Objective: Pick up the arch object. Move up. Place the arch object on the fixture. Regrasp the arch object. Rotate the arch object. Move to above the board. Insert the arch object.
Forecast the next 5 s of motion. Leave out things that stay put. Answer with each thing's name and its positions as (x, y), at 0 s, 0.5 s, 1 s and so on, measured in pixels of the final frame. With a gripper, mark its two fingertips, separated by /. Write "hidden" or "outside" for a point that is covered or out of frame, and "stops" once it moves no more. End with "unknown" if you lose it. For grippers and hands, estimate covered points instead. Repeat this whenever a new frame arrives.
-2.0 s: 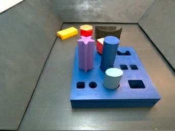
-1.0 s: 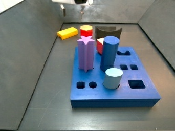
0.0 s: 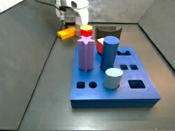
yellow arch block: (68, 33) (68, 33) (67, 33) (67, 33) (67, 32) (66, 28) (66, 21) (64, 10) (62, 0) (71, 3) (80, 5)
gripper: (77, 36)/(67, 31) (74, 37)/(65, 32) (72, 36)/(68, 34) (72, 36)/(68, 34) (72, 36)/(68, 34) (71, 30)/(67, 28) (71, 23)/(67, 21) (70, 12)/(66, 10) (69, 1)/outside (77, 6)/(70, 5) (86, 8)/(78, 8)

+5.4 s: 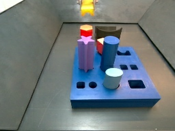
yellow arch block: (87, 7) (98, 1) (104, 0) (109, 1) (109, 11) (109, 24) (108, 27) stops
gripper: (93, 10)/(85, 11) (101, 4)/(93, 4) (108, 2)/(100, 2) (114, 2)/(106, 2) (112, 17)/(105, 17) (111, 30)/(104, 29) (117, 28)/(101, 28) (119, 16)/(103, 16) (123, 6)/(104, 5) (125, 2)/outside (125, 2)/outside

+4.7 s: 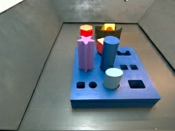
yellow arch block: (108, 28) (108, 28) (108, 28) (108, 28) (108, 28) (108, 28) (108, 28) (108, 28) (105, 24) (102, 19) (99, 13)
gripper: (125, 2)/outside (124, 1)/outside outside outside outside (119, 5)/(101, 3) (116, 17)/(99, 17) (115, 27)/(99, 27) (115, 27)/(100, 27) (109, 23)/(102, 24) (103, 11)/(95, 12)

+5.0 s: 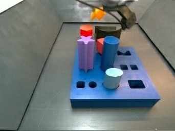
yellow arch block: (99, 13) (90, 3) (85, 0) hidden (74, 1) (74, 1) (72, 1) (68, 2) (67, 2) stops
gripper: (103, 11)/(95, 12) outside outside outside outside outside outside outside outside outside outside

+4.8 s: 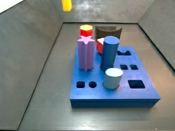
yellow arch block: (66, 1) (67, 1) (68, 1) (68, 1) (69, 1) (69, 3) (70, 13) (70, 23) (71, 29) stops
gripper: outside outside outside outside outside outside (66, 9)/(74, 9) (67, 20)/(75, 20) (68, 26)/(75, 26) (63, 26)/(80, 26) (62, 16)/(80, 16)

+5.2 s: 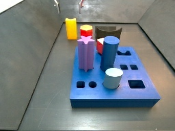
gripper: (61, 14)/(80, 14) (62, 16)/(79, 13) (63, 17)/(77, 12) (65, 17)/(75, 12) (68, 18)/(72, 11) (71, 18)/(69, 11) (75, 17)/(67, 12) (77, 16)/(64, 12) (79, 15)/(62, 13) (79, 15)/(61, 14) (79, 21)/(62, 21)

